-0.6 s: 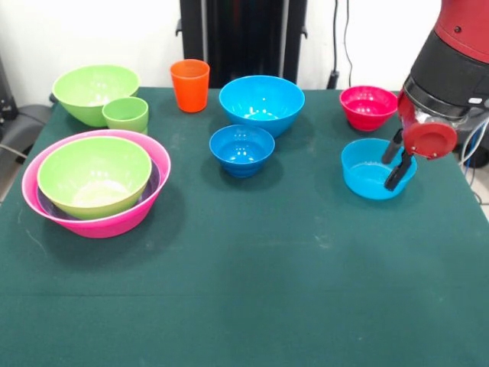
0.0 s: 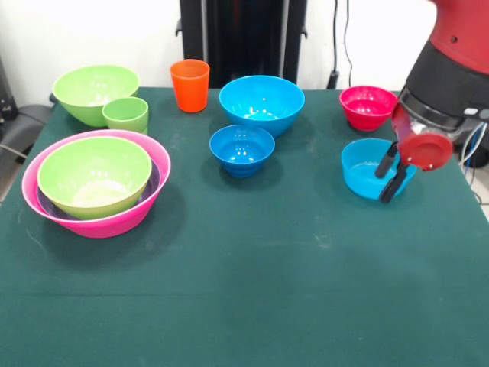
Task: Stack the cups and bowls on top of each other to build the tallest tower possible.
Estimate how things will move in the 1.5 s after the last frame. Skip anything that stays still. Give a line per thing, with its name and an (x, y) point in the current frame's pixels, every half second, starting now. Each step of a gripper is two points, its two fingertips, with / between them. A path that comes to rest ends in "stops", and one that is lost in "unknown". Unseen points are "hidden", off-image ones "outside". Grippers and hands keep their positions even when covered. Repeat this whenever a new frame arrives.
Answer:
gripper: (379, 197)/(376, 178) (356, 210)/(355, 191) (342, 216)/(341, 196) (338, 218)/(338, 199)

